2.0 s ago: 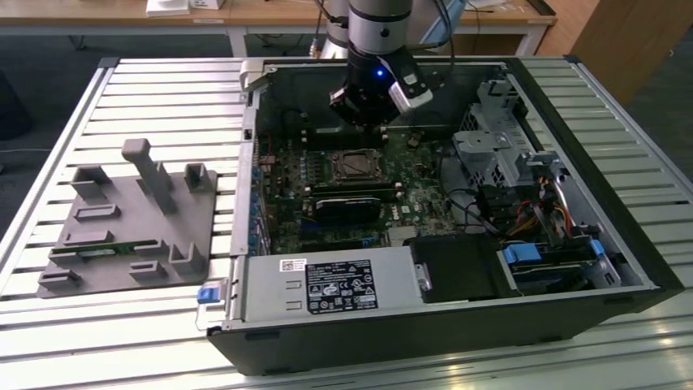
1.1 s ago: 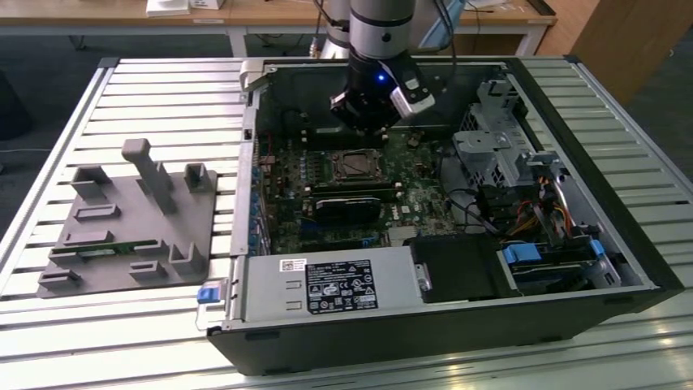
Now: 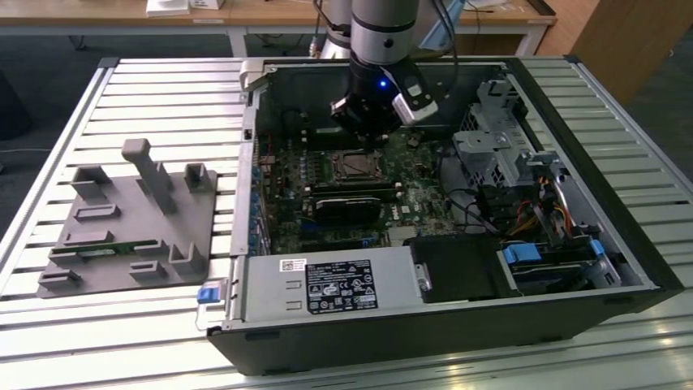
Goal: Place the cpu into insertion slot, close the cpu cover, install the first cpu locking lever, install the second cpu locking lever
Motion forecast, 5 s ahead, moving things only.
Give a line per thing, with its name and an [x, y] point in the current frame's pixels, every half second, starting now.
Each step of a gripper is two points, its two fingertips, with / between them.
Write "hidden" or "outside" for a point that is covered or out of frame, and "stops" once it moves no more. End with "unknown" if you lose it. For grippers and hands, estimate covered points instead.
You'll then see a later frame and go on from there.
gripper: [367, 156]/[367, 156] [368, 161]/[368, 161] [368, 161]/[368, 161] [369, 164]/[368, 164] [369, 167]/[368, 167] [368, 171]/[368, 171] [369, 175]/[368, 175] [362, 177]/[362, 177] [355, 178]/[355, 178] [355, 180]/[354, 180] [352, 183]/[352, 183]

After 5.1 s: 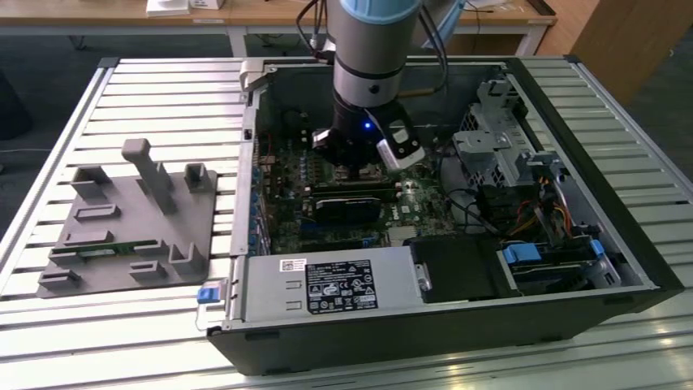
gripper: [350, 183]/[350, 183] [348, 185]/[348, 185] [348, 188]/[347, 188] [347, 188]/[346, 188] [341, 187]/[340, 187] [338, 187]/[337, 187] stops

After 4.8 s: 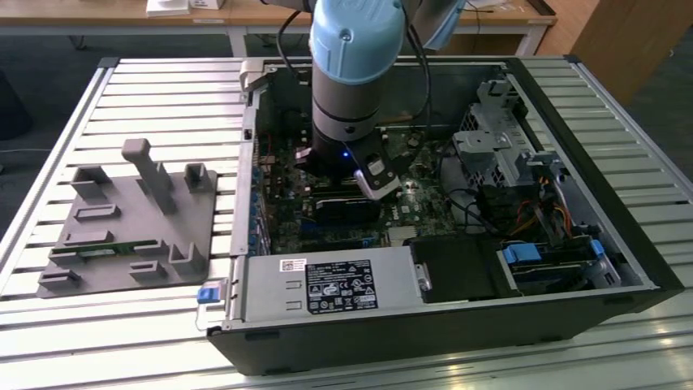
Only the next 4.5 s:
gripper: [335, 188]/[335, 188] [334, 187]/[334, 187] [334, 185]/[333, 185] [332, 185]/[332, 185] [331, 185]/[330, 185] [331, 185]/[330, 185] [331, 182]/[330, 182] [331, 178]/[330, 178] [331, 171]/[330, 171] [331, 165]/[331, 165]

